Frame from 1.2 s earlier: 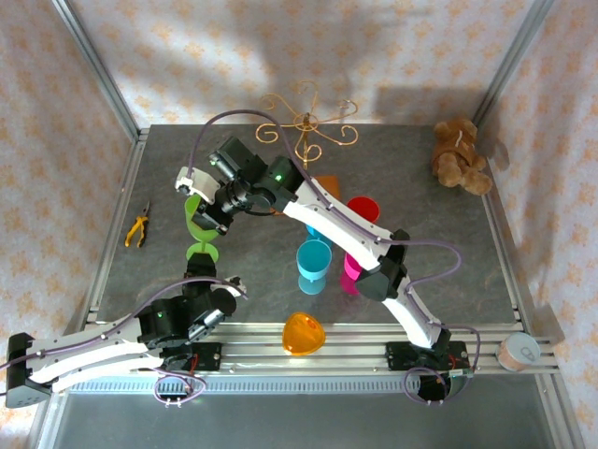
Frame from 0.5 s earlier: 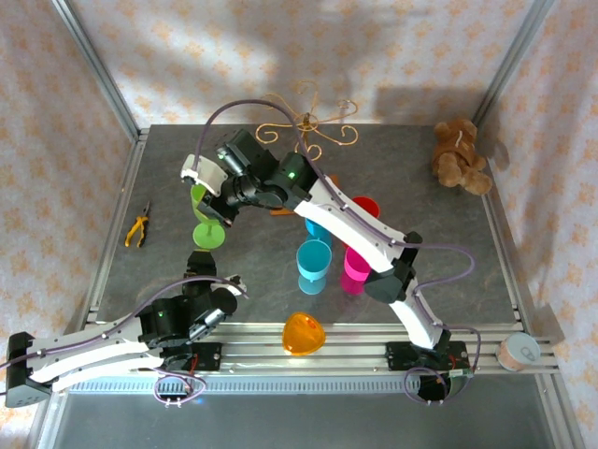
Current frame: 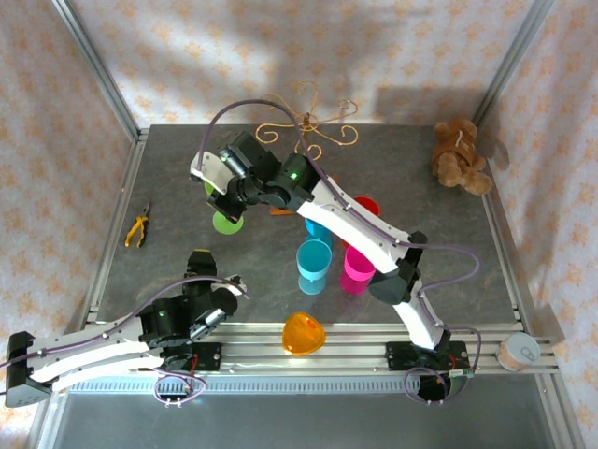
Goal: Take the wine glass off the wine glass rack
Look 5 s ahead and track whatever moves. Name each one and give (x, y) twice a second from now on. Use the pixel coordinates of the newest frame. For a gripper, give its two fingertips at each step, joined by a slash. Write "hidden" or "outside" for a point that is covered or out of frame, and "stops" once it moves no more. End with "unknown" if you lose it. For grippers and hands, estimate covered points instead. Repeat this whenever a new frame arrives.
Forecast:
green plastic wine glass: (223, 203) (240, 202) (255, 214) (264, 227) (270, 241) (273, 244) stops
robot's right gripper: (212, 200)/(212, 200) (228, 198)/(228, 198) (245, 210)/(245, 210) (255, 223)/(255, 223) (262, 241)/(263, 241) (263, 238)/(263, 238) (264, 240)/(264, 240) (262, 244)/(262, 243) (256, 249)/(265, 242) (254, 242)/(266, 232) (264, 229)/(277, 218)

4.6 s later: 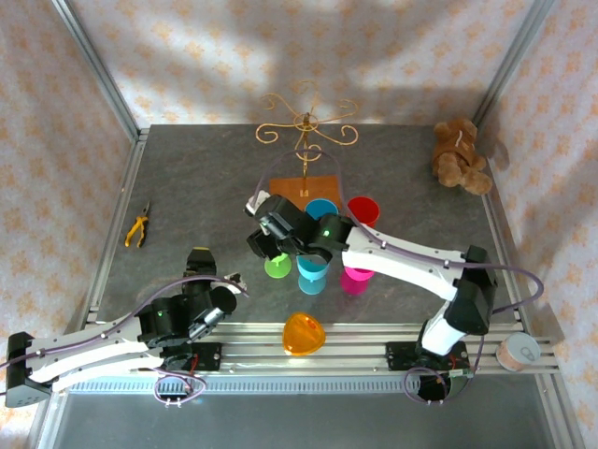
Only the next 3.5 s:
robot's left gripper: (201, 248)/(199, 258) (202, 243)/(201, 254) (199, 216)/(209, 230) (192, 199)/(215, 212) (181, 186)/(208, 188) (174, 196)/(211, 196) (179, 205)/(212, 204) (174, 212)/(206, 208)
robot's right gripper: (254, 239)/(266, 229) (269, 224)/(283, 214) (313, 219)/(332, 209) (376, 199)/(400, 197) (406, 196)/(430, 202) (403, 205)/(429, 210) (409, 204)/(438, 212) (405, 207)/(437, 216)

